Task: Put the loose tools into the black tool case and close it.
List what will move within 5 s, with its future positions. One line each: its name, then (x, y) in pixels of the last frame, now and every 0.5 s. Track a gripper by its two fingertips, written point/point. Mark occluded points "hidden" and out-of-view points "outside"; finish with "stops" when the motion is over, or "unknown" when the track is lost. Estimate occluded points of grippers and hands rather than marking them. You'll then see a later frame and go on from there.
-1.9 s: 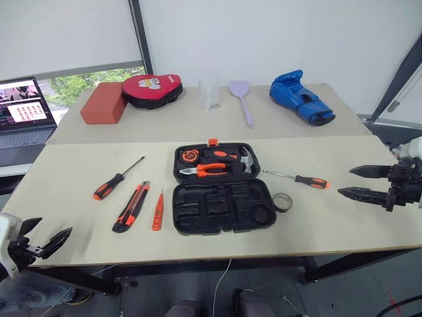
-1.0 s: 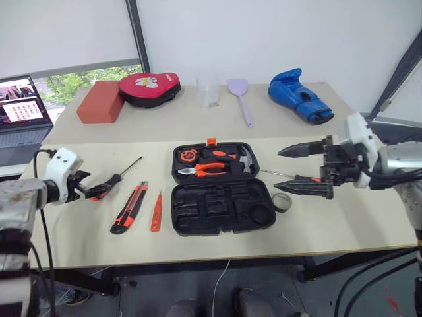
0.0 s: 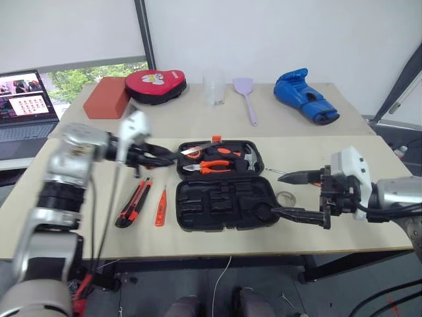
black and orange screwdriver: (178, 155) (215, 179) (214, 186) (214, 187) (215, 187) (212, 189) (209, 188) (208, 188) stops
black and orange screwdriver: (301, 177) (301, 177) (301, 177) (303, 178) (303, 178) (300, 177) (296, 175) (281, 177) (258, 182) (235, 187) (227, 191)
orange voltage tester pen: (162, 207) (162, 207) (162, 207) (162, 207) (163, 207) (160, 208) (156, 210) (155, 210) stops
orange and black utility knife: (135, 203) (135, 203) (135, 203) (136, 203) hidden (133, 204) (129, 206) (126, 206) stops
roll of black tape: (285, 200) (285, 200) (285, 200) (286, 201) (287, 201) (284, 200) (279, 198) stops
black tool case: (225, 186) (225, 186) (225, 186) (226, 186) (226, 186) (224, 187) (219, 187) stops
left gripper: (174, 154)/(173, 162) (215, 177)/(210, 183) (211, 181)/(206, 187) (214, 184)/(210, 192) (216, 181)/(211, 185) (216, 178)/(215, 186) (203, 171)/(200, 198) (193, 174)/(190, 205) (185, 177)/(180, 208) (178, 180)/(171, 211) (175, 179)/(171, 209)
right gripper: (278, 180)/(271, 210) (279, 183)/(270, 212) (280, 180)/(268, 207) (278, 181)/(267, 209) (278, 180)/(266, 208) (303, 169)/(288, 191) (307, 170)/(295, 188) (292, 176)/(283, 188) (266, 180)/(261, 189) (241, 184)/(240, 191) (230, 187)/(229, 193)

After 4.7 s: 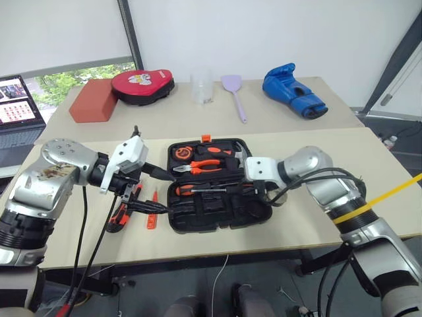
orange voltage tester pen: (153, 210) (153, 210) (152, 211) (151, 212) (156, 211) (156, 211) (151, 212) (160, 207) (189, 197) (197, 205) (196, 203)
left gripper: (175, 180)/(171, 211) (175, 178)/(171, 209) (174, 177)/(171, 206) (164, 180)/(164, 208) (125, 200)/(143, 220) (129, 201)/(152, 215) (142, 200)/(159, 208) (158, 200)/(165, 205) (189, 192)/(188, 200) (200, 199)/(196, 207) (200, 197)/(197, 205)
right gripper: (233, 186)/(232, 192) (228, 187)/(227, 193) (222, 189)/(222, 195) (218, 182)/(217, 189) (217, 167)/(214, 189) (219, 170)/(215, 199) (224, 173)/(219, 202) (232, 180)/(226, 208) (239, 191)/(233, 219) (241, 190)/(234, 216) (241, 188)/(233, 215)

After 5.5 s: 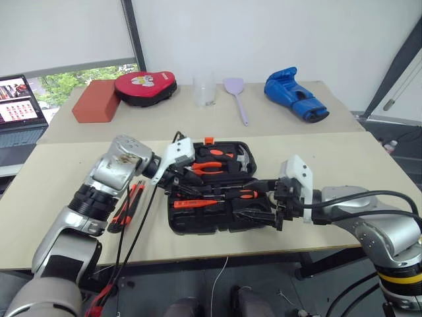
orange and black utility knife: (127, 207) (127, 207) (126, 209) (121, 212) (128, 207) (131, 198) (159, 180) (198, 212) (205, 222) stops
left gripper: (203, 182)/(201, 195) (204, 190)/(204, 195) (193, 195)/(193, 200) (143, 185)/(156, 197) (93, 211)/(117, 222) (127, 191)/(142, 203) (157, 175)/(161, 188) (198, 207)/(197, 220) (205, 214)/(205, 227) (207, 211)/(204, 221) (209, 213)/(207, 218)
right gripper: (242, 186)/(233, 212) (243, 186)/(234, 212) (240, 183)/(232, 208) (228, 175)/(220, 203) (210, 182)/(207, 212) (216, 189)/(213, 220) (232, 195)/(227, 227) (238, 199)/(231, 229) (239, 197)/(232, 225) (240, 197)/(233, 224) (246, 197)/(238, 223)

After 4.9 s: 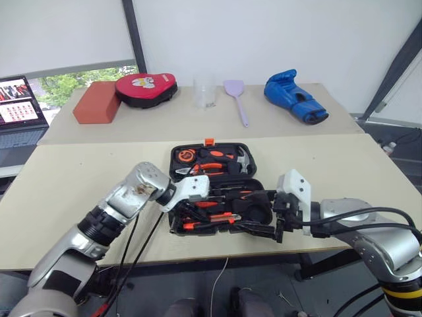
black and orange screwdriver: (208, 191) (208, 191) (205, 191) (207, 191) (206, 192) (207, 192) (205, 192) (206, 200) (206, 211) (205, 215) (206, 215)
black and orange screwdriver: (227, 196) (227, 196) (224, 196) (226, 196) (226, 196) (226, 196) (226, 196) (226, 206) (227, 218) stops
orange voltage tester pen: (198, 205) (198, 205) (195, 205) (197, 205) (196, 205) (196, 205) (196, 205) (195, 215) (194, 228) (195, 233) (196, 233)
orange and black utility knife: (207, 221) (208, 221) (205, 221) (207, 221) (207, 221) (207, 221) (206, 221) (206, 233) (204, 247) (207, 253) (207, 254)
roll of black tape: hidden (278, 201) (275, 199) (275, 200) (272, 199) (256, 214) (255, 214) (258, 226) (260, 240) (262, 244) (263, 244)
black tool case: (218, 190) (218, 190) (215, 190) (217, 190) (217, 190) (217, 190) (216, 190) (217, 199) (217, 210) (218, 215) (218, 215)
left gripper: (209, 216)/(207, 221) (208, 200)/(204, 207) (208, 176)/(204, 205) (208, 183)/(204, 215) (208, 189)/(202, 221) (207, 190)/(201, 221) (167, 182)/(169, 193) (162, 204)/(163, 209) (163, 226)/(162, 231) (173, 213)/(171, 218) (184, 190)/(181, 194)
right gripper: (241, 197)/(234, 224) (264, 197)/(253, 222) (284, 193)/(272, 215) (275, 197)/(267, 212) (269, 201)/(263, 208) (256, 209)/(253, 225) (272, 184)/(272, 186) (271, 198)/(271, 201) (270, 218)/(270, 222) (262, 203)/(261, 207) (250, 182)/(249, 185)

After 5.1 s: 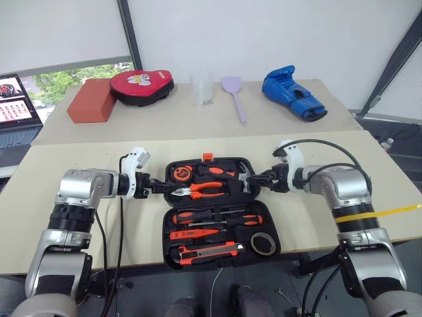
black and orange screwdriver: (206, 215) (206, 201) (207, 184) hidden hidden hidden hidden hidden hidden hidden hidden
black and orange screwdriver: (228, 221) (227, 206) (228, 188) hidden hidden hidden hidden hidden hidden hidden hidden
orange voltage tester pen: (196, 233) (197, 217) (199, 197) hidden hidden hidden hidden hidden hidden hidden hidden
orange and black utility knife: (207, 254) (207, 234) (209, 212) hidden hidden hidden hidden hidden hidden hidden hidden
roll of black tape: (263, 244) (260, 226) (258, 205) hidden hidden hidden hidden hidden hidden hidden hidden
black tool case: (218, 215) (218, 196) (219, 174) (222, 183) (223, 198) (224, 201) (226, 204) (225, 205) (228, 206) (229, 206) (225, 206)
left gripper: (187, 186)/(183, 189) (181, 174)/(178, 178) (175, 159)/(172, 163) (147, 168)/(150, 174) (144, 179)/(149, 184) (194, 172)/(192, 176) (209, 162)/(209, 165) (233, 192)/(232, 195) (236, 194)/(234, 197) stops
right gripper: (247, 178)/(247, 181) (252, 165)/(253, 168) (260, 149)/(261, 153) (274, 181)/(273, 189) (275, 215)/(272, 224) (258, 218)/(257, 221) (266, 209)/(265, 211) (257, 204)/(257, 207) (258, 217)/(258, 220) (260, 230)/(260, 232) (253, 217)/(253, 219)

